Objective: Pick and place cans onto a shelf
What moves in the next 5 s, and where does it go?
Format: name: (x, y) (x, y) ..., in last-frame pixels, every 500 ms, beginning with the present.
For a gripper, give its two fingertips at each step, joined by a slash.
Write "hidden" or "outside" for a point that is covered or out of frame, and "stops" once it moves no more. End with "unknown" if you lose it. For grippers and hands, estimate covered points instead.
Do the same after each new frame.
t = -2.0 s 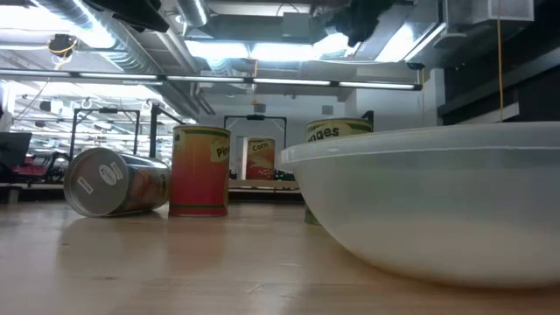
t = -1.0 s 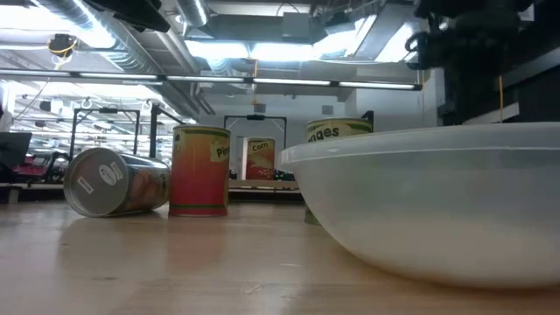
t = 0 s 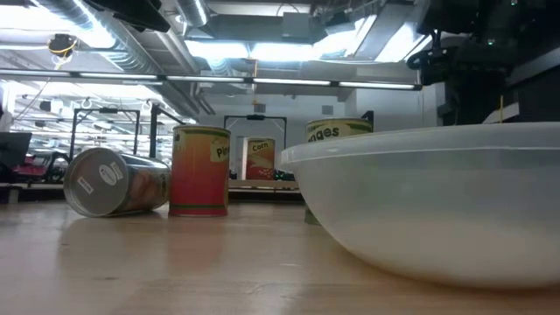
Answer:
blue tomatoes can: hidden hidden hidden hidden (392, 113) (329, 90) (277, 88) (271, 133) (266, 142) (261, 149) (259, 153)
robot's left gripper: (168, 25)/(165, 22) (168, 25)/(165, 22) (180, 16)/(177, 13) (193, 53)/(190, 51) (188, 90)/(186, 89) (186, 94)/(184, 93) stops
robot's right gripper: (458, 147)/(457, 151) (459, 157)/(458, 160) (450, 158)/(450, 158) (437, 150)/(437, 150) (391, 70)/(391, 70) (332, 19)/(332, 19) (289, 74)/(289, 74) (283, 123)/(283, 123) (278, 121)/(278, 121) (272, 136)/(272, 136) (272, 138)/(272, 138)

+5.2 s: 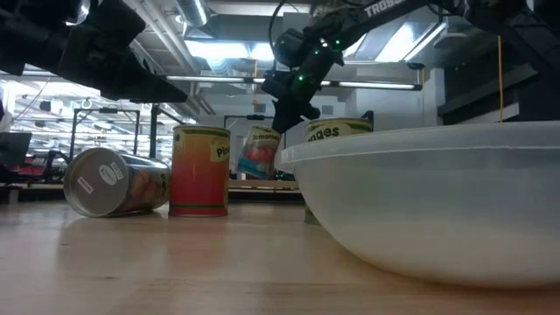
robot's left gripper: (186, 95)/(184, 94) (186, 95)/(184, 94) (186, 95)/(184, 94) (186, 95)/(184, 94) (185, 96)/(184, 95) (185, 96)/(184, 95) (185, 96)/(183, 95) (190, 82)/(188, 78) (213, 12)/(208, 0) (255, 13)/outside (262, 49)/(269, 33)
robot's right gripper: (272, 138)/(272, 138) (271, 138)/(272, 138) (269, 137)/(271, 138) (269, 137)/(271, 138) (281, 120)/(283, 121) (314, 67)/(316, 69) (360, 52)/(360, 55) (411, 87)/(410, 90) (437, 102)/(437, 105) stops

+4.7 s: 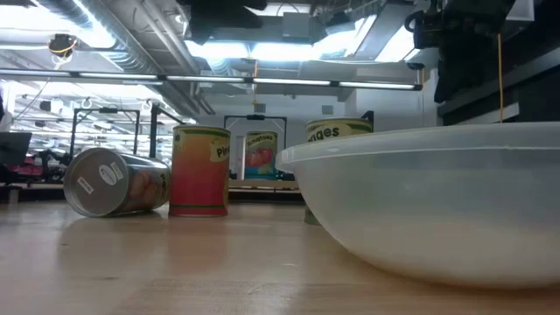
red and yellow pineapple can: (200, 171) (200, 171) (200, 171) (199, 171) (198, 171) (198, 171) (202, 171) (207, 170) (250, 123) (299, 57) (311, 43)
robot's left gripper: (264, 23)/(267, 7) (252, 64)/(262, 49) (230, 105)/(243, 93) (227, 130)/(240, 122) (226, 137)/(239, 129) (217, 141)/(227, 135) (217, 140)/(218, 140) (220, 136)/(220, 136) (259, 80)/(259, 80) outside outside

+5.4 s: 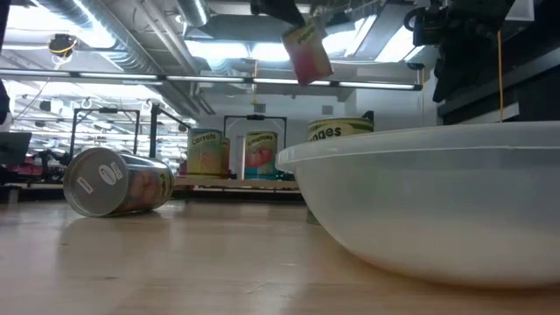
red and yellow pineapple can: (307, 54) (306, 93) (305, 114) (304, 134) (303, 154) (300, 156) stops
robot's left gripper: (304, 25)/(304, 25) (304, 68)/(304, 68) (304, 113)/(304, 113) (302, 126)/(302, 126) (301, 131)/(301, 131) (297, 134)/(297, 134) (297, 134)/(297, 134) (297, 134)/(298, 134) (304, 131)/(304, 131) (312, 128)/(312, 128) (302, 134)/(303, 134)

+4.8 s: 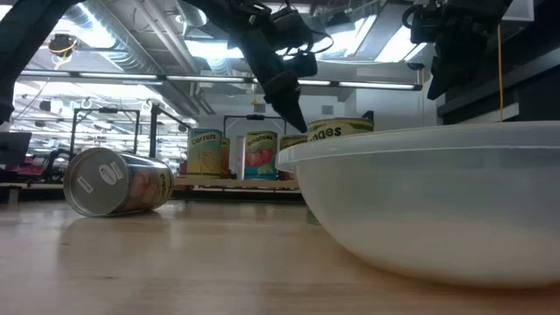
robot's left gripper: (306, 133)/(306, 133) (297, 136)/(297, 136) (295, 145)/(295, 145) (296, 145)/(296, 145) (307, 132)/(307, 132) (320, 122)/(320, 122) (320, 135)/(320, 135) (313, 135)/(313, 135) (319, 134)/(319, 134) (310, 137)/(310, 137) (315, 136)/(315, 136)

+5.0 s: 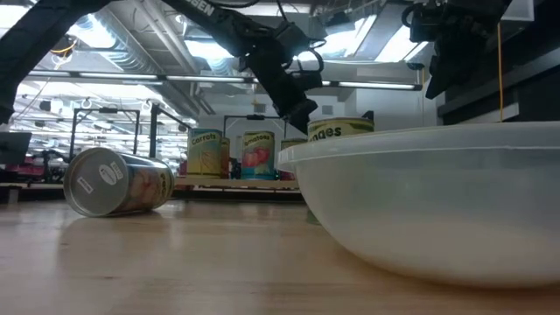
robot's left gripper: (315, 136)/(315, 136) (326, 90)/(326, 90) (253, 27)/(253, 26) (207, 64)/(207, 63) (203, 90)/(203, 90) stops
robot's right gripper: (430, 100)/(429, 103) (430, 100)/(429, 103) (428, 99)/(427, 102) (426, 98)/(426, 102) (420, 95)/(419, 98) (407, 97)/(413, 104) (421, 121)/(433, 126) (419, 144)/(432, 147) (420, 158)/(432, 159) (431, 162)/(438, 163) (443, 163)/(445, 163)

